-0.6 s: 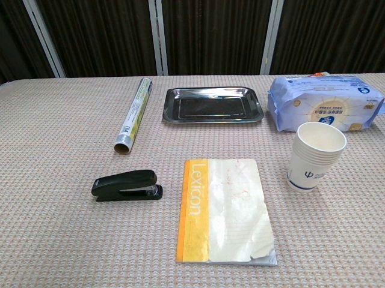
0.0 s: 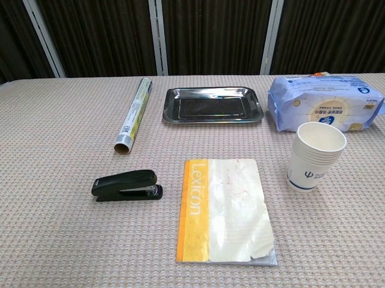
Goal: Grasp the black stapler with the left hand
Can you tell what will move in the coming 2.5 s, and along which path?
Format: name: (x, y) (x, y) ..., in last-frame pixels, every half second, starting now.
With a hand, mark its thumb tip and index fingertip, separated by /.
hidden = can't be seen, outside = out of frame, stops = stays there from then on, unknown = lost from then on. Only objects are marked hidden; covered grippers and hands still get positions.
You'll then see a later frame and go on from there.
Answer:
black stapler: (127, 185) (127, 185) (127, 185) (127, 191) (172, 176) (206, 179)
left robot hand: outside (19, 176)/(44, 102) (114, 196)/(138, 138) (121, 202)/(124, 182) (169, 186)/(170, 167) (204, 189)/(217, 145)

